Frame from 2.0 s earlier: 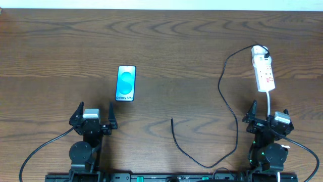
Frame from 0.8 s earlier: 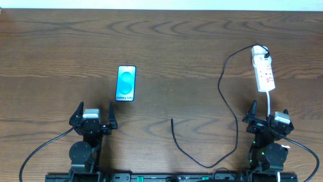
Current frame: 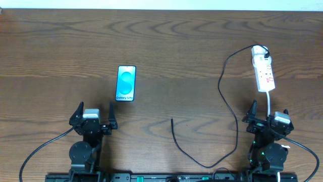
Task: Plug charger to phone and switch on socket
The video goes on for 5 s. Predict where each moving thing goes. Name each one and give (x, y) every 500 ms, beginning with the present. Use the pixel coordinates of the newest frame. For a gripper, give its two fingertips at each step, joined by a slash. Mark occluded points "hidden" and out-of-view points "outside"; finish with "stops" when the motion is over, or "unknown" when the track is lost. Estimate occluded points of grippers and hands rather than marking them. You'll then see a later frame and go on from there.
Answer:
left gripper: (82, 102)/(111, 102) (82, 102)/(111, 102) (82, 102)/(111, 102) (80, 99)/(110, 100) (78, 89)/(109, 89) (82, 79)/(113, 80) (86, 75)/(116, 76) (91, 72)/(120, 73) (98, 71)/(126, 72) (104, 71)/(132, 72) (106, 72)/(133, 73)

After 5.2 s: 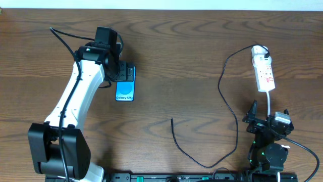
left gripper: (107, 73)/(134, 74) (109, 75)/(135, 76) (111, 77)/(136, 78) (112, 78)/(138, 79) (113, 78)/(140, 79) stops

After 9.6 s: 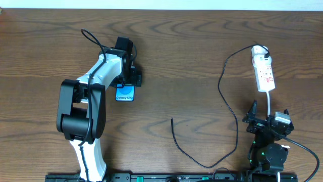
blue-screen smartphone: (126, 83) (126, 83) (126, 83) (127, 83) (127, 83) (127, 83) (127, 83) (127, 83) (127, 84) (126, 81) (128, 77)
left gripper: (116, 79)/(140, 80) (117, 79)/(139, 80) (117, 79)/(138, 80) (117, 79)/(137, 80) (117, 79)/(137, 80) (117, 79)/(137, 80) (117, 79)/(137, 80) (117, 79)/(137, 80) (117, 80)/(137, 80) (116, 77)/(137, 77) (118, 73)/(139, 74)

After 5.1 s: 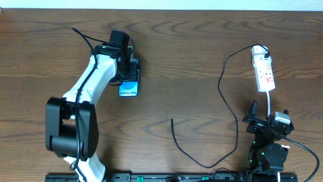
blue-screen smartphone: (129, 77) (145, 73) (152, 57) (154, 52) (154, 49) (154, 48) stops
left gripper: (119, 73)/(139, 73) (136, 73)/(154, 68) (147, 62)/(157, 51) (151, 61)/(156, 43) (153, 60)/(155, 37) (153, 59)/(155, 35) (154, 58)/(155, 33) stops
right gripper: (255, 100)/(287, 109) (255, 100)/(287, 109) (255, 100)/(287, 109) (255, 100)/(287, 109) (255, 100)/(287, 109) (255, 100)/(287, 109) (255, 100)/(287, 109) (255, 100)/(286, 109) (253, 100)/(284, 107) (250, 96)/(281, 102) (243, 80)/(275, 80)

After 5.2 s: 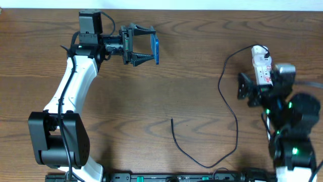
blue-screen smartphone: (155, 45) (155, 44) (154, 41) (153, 39) (155, 40) (160, 41) (171, 44) (178, 47) (183, 49) stops
left gripper: (154, 57)/(156, 31) (154, 56)/(156, 30) (153, 53)/(155, 28) (153, 50)/(155, 26) (154, 51)/(157, 28) (157, 52)/(162, 31) (167, 57)/(174, 36) (172, 59)/(181, 39) (175, 61)/(186, 42) (177, 62)/(188, 42) (178, 62)/(188, 42)
right gripper: (241, 73)/(273, 72) (217, 62)/(213, 53) (206, 59)/(202, 52) (186, 63)/(183, 57) (174, 66)/(171, 61) (170, 67)/(168, 63) (171, 66)/(168, 62) (172, 65)/(170, 61) (175, 64)/(172, 60) (178, 63)/(176, 59) (180, 63)/(179, 59)

